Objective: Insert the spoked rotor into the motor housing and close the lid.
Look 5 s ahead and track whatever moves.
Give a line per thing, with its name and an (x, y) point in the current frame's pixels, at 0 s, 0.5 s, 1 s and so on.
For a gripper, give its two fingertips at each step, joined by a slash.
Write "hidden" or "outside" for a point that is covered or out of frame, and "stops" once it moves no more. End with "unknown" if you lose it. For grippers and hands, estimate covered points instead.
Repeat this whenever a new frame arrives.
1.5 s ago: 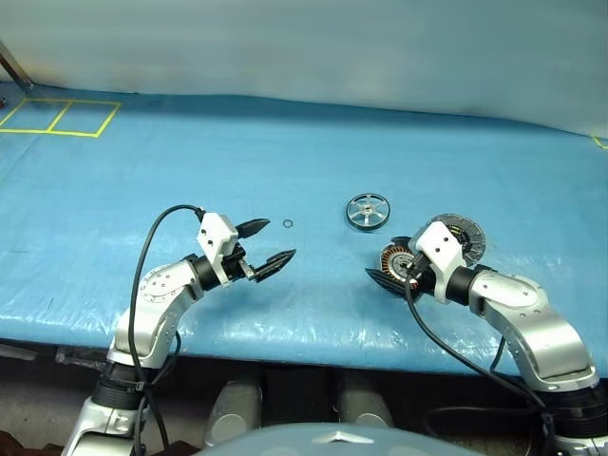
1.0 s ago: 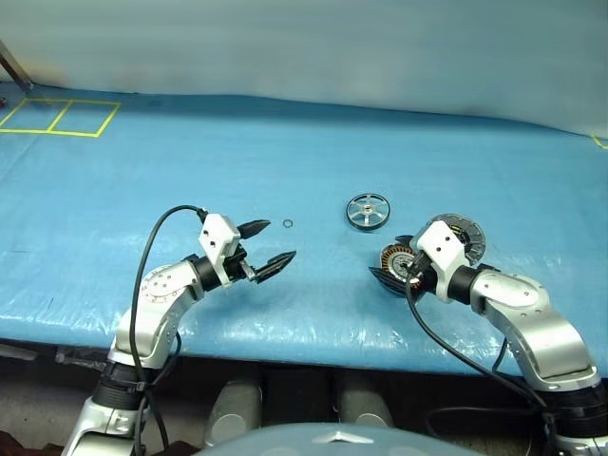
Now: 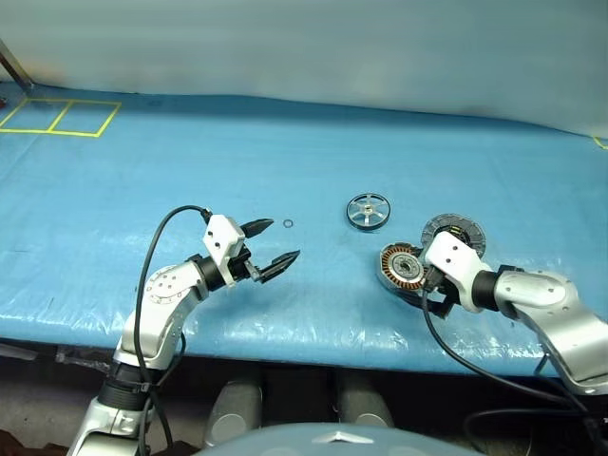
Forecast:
motor housing with copper coils: (403, 269) (401, 268) (400, 268) (379, 270) (348, 275) (328, 270) (314, 267) stops
round gray motor lid: (453, 239) (452, 240) (451, 241) (418, 237) (370, 232) (346, 225) (330, 221) (324, 220) stops
left gripper: (275, 220)/(301, 251) (270, 220)/(297, 249) (265, 220)/(293, 248) (252, 222)/(281, 248) (242, 227)/(272, 251) (241, 228)/(270, 251) (240, 228)/(269, 252) (243, 226)/(272, 250) (247, 217)/(276, 242) (258, 217)/(286, 239) (271, 217)/(298, 237)
right gripper: (410, 250)/(389, 288) (406, 255)/(389, 287) (401, 259)/(389, 287) (379, 262)/(370, 290) (348, 266)/(340, 295) (328, 262)/(322, 292) (315, 258)/(310, 290) (310, 247)/(309, 291) (329, 235)/(323, 283) (370, 254)/(351, 290) (396, 264)/(370, 294)

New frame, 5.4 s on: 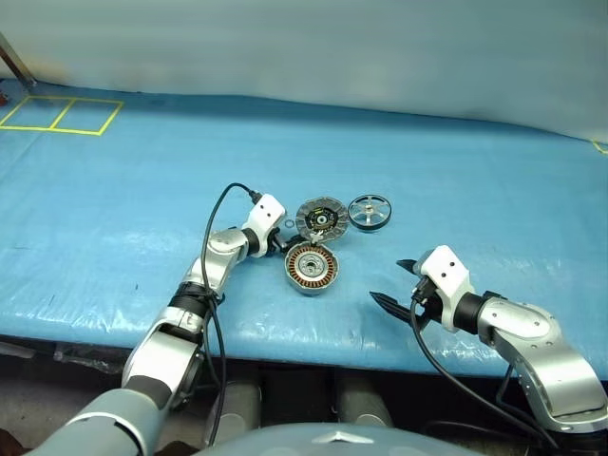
small black ring: (288, 223) (288, 223) (276, 230) (285, 234) (306, 252) (313, 260) (313, 260) (313, 261) (309, 261) stops
left gripper: (280, 218)/(304, 237) (291, 219)/(299, 230) (276, 225)/(283, 233) (283, 228)/(289, 237) (303, 246)/(308, 257) (312, 254)/(316, 265) (313, 254)/(317, 265) (314, 253)/(319, 268) (313, 244)/(324, 269) (311, 248)/(318, 264) (309, 253)/(312, 258)
right gripper: (396, 262)/(370, 292) (394, 259)/(368, 289) (390, 259)/(364, 287) (377, 263)/(353, 291) (365, 269)/(341, 298) (365, 273)/(341, 300) stops

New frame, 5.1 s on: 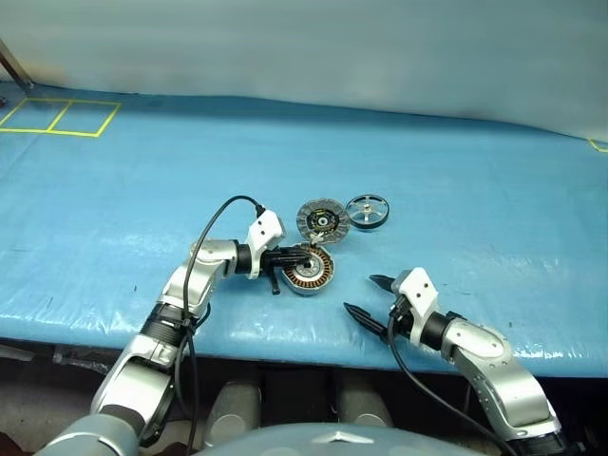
left gripper: (309, 252)/(312, 257) (321, 251)/(325, 256) (315, 257)/(318, 264) (318, 266)/(320, 273) (314, 258)/(315, 264) (311, 256)/(314, 261) (313, 258)/(315, 263) (290, 255)/(293, 259) (288, 256)/(291, 260) (285, 257)/(288, 262) (283, 258)/(286, 263)
right gripper: (369, 276)/(343, 303) (367, 278)/(342, 305) (368, 276)/(342, 304) (367, 276)/(341, 303) (367, 277)/(341, 304) (370, 270)/(342, 295) (371, 258)/(343, 282) (387, 215)/(363, 223) (374, 212)/(359, 226) (372, 213)/(360, 225) (370, 213)/(362, 221)

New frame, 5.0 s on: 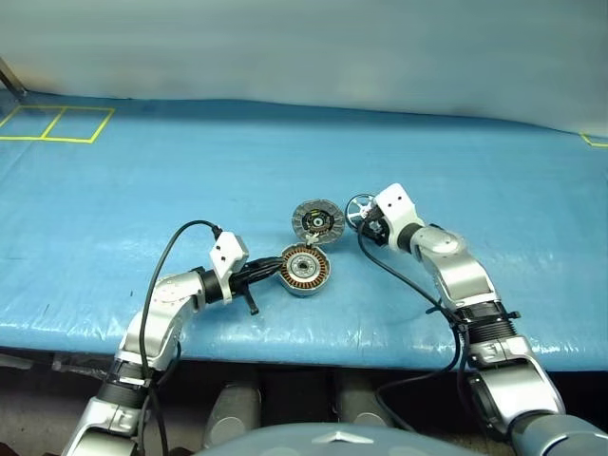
spoked metal rotor: (366, 213) (364, 213) (374, 219) (392, 231) (346, 251) (325, 272) (325, 264) (316, 262) stops
right gripper: (370, 213)/(362, 221) (367, 212)/(359, 220) (378, 219)/(371, 225) (395, 228)/(388, 234) (354, 245)/(346, 257) (333, 264)/(327, 277) (333, 255)/(327, 270) (324, 252)/(318, 269) stops

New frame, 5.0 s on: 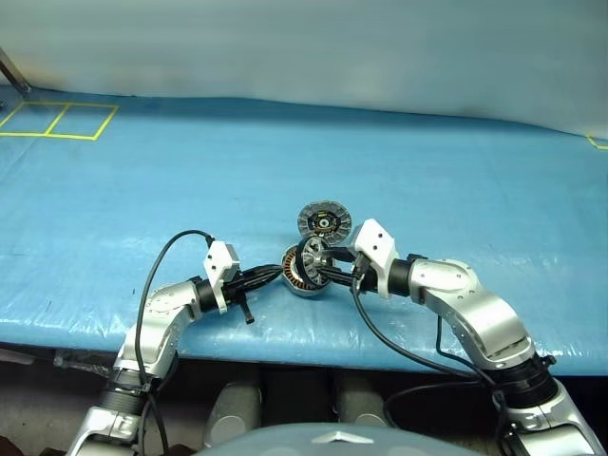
right gripper: (322, 252)/(316, 269) (322, 251)/(311, 277) (316, 254)/(307, 274) (310, 261)/(304, 272) (306, 266)/(303, 271) (305, 266)/(302, 271) (308, 263)/(305, 268) (316, 248)/(312, 254) (313, 252)/(310, 256) (312, 253)/(309, 258) (308, 255)/(305, 260)

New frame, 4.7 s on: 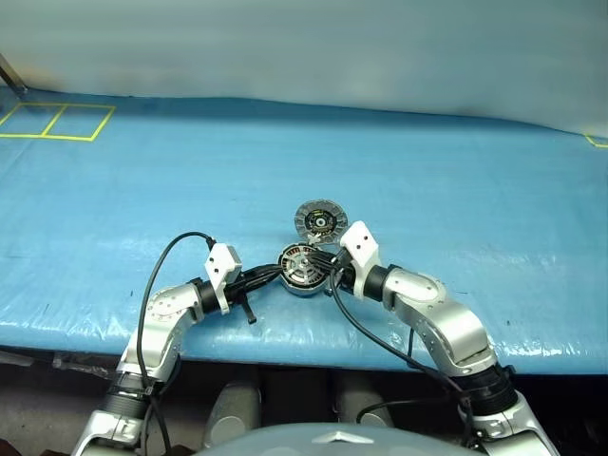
right gripper: (311, 252)/(308, 256) (306, 258)/(303, 263) (301, 264)/(298, 269) (302, 263)/(299, 268) (309, 255)/(306, 260) (311, 252)/(307, 257) (307, 250)/(304, 254) (300, 250)/(297, 254) (298, 256)/(295, 261) stops

